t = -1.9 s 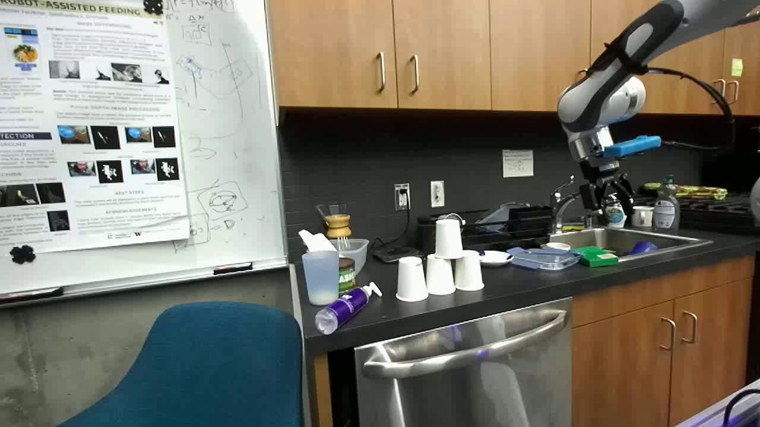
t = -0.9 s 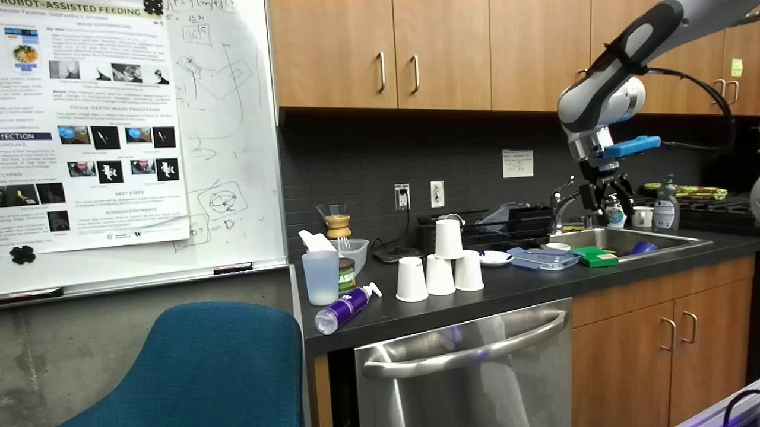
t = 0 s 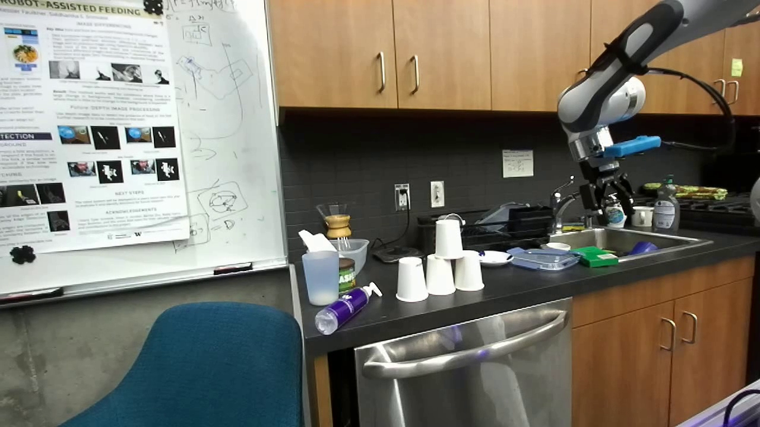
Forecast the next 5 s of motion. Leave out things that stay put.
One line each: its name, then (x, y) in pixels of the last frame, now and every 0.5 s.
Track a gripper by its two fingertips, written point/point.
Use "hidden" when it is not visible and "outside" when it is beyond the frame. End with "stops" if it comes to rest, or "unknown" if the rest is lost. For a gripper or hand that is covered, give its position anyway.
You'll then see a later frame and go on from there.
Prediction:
gripper: (629, 216)/(606, 225) (629, 216)/(606, 225) (629, 216)/(606, 225) (629, 216)/(606, 225) (629, 216)/(606, 225) (629, 216)/(606, 225) (628, 217)/(603, 224) (628, 217)/(603, 225) (635, 209)/(606, 216) (624, 200)/(594, 207) (612, 195)/(582, 206)

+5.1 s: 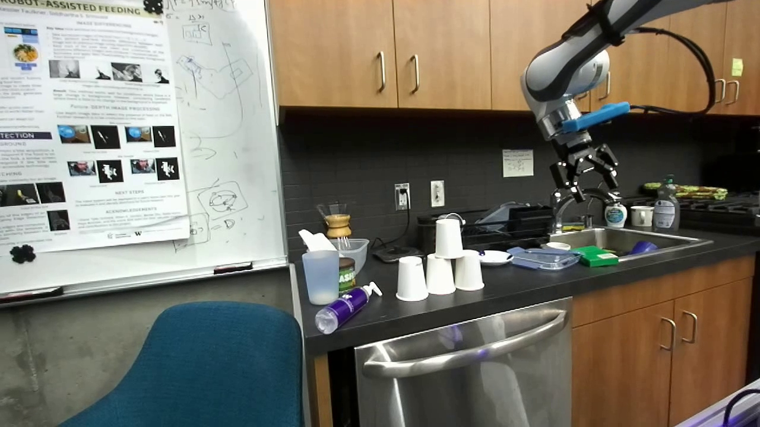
gripper: (614, 190)/(584, 203) (613, 178)/(582, 195) (606, 173)/(573, 194) (594, 165)/(561, 189) (578, 161)/(547, 187) (547, 158)/(515, 180) (526, 159)/(495, 176) (522, 162)/(497, 178) (521, 168)/(506, 184) (519, 175)/(514, 185) (515, 173)/(516, 180)

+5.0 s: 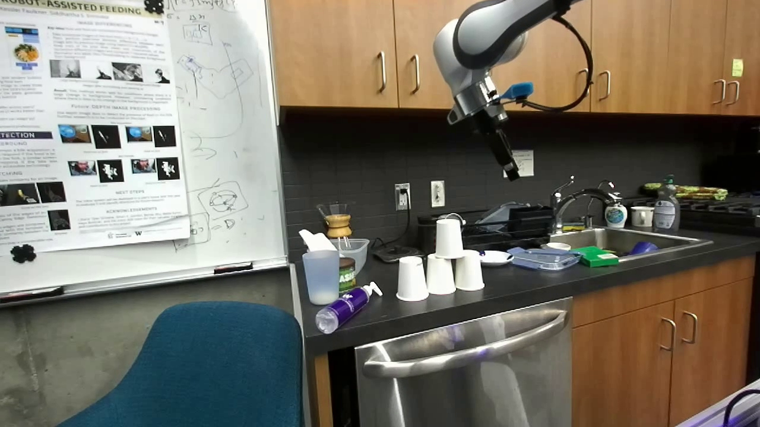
gripper: (515, 173)/(516, 180) (515, 174)/(517, 182) (522, 175)/(524, 184) (525, 175)/(526, 185) (525, 175)/(526, 185) (500, 189)/(505, 196) (457, 199)/(471, 203) (435, 203)/(460, 204) (438, 211)/(471, 206) stops

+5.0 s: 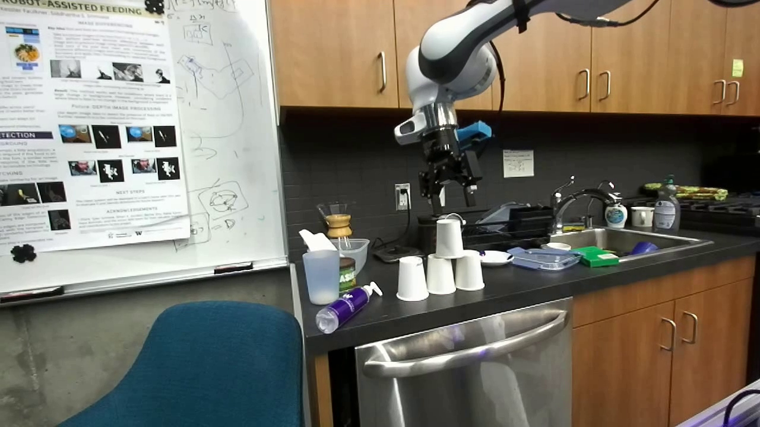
gripper: (440, 216)/(471, 208) (418, 207)/(446, 207) (408, 205)/(436, 209) (410, 208)/(438, 211) (410, 208)/(438, 211) (410, 209)/(439, 212) (402, 196)/(430, 200) (391, 176)/(417, 178) (379, 173)/(402, 174) (372, 190)/(394, 193) (371, 192)/(394, 196)

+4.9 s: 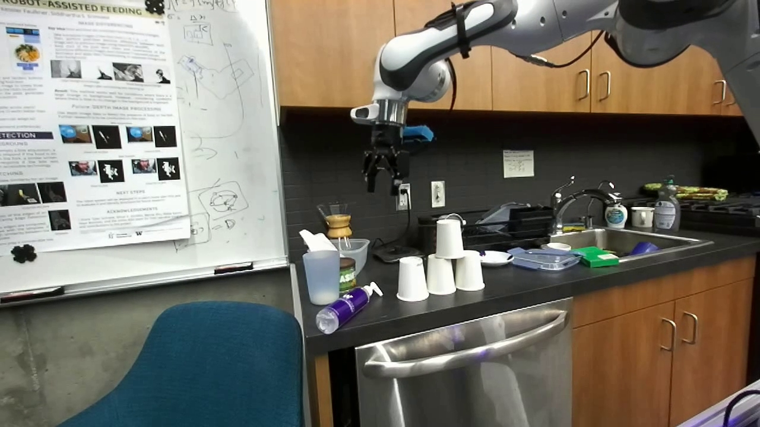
gripper: (371, 192)/(394, 196) (373, 196)/(395, 200) (373, 204)/(394, 207) (375, 209)/(395, 212) (379, 218)/(399, 221) (386, 227)/(408, 229) (406, 231)/(433, 227) (406, 228)/(433, 225) (401, 224)/(428, 221) (400, 229)/(426, 226) (398, 235)/(423, 233)

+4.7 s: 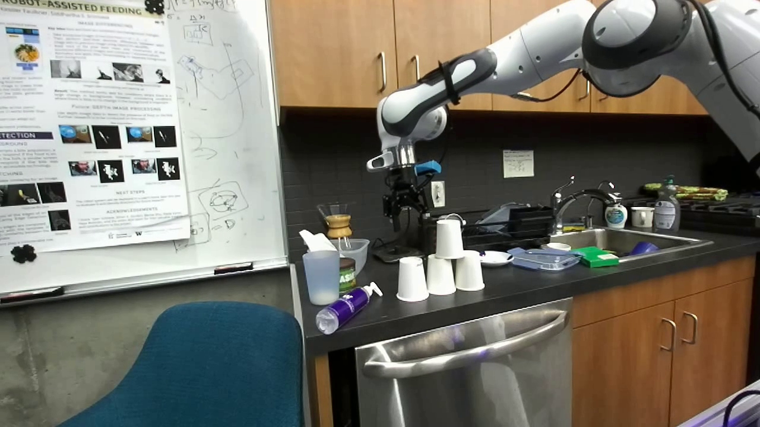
gripper: (400, 231)/(425, 229) (397, 236)/(422, 234) (395, 244)/(420, 244) (397, 252)/(422, 253) (399, 254)/(423, 255) (399, 254)/(424, 255) (394, 255)/(419, 255) (390, 251)/(415, 252) (392, 255)/(418, 256) stops

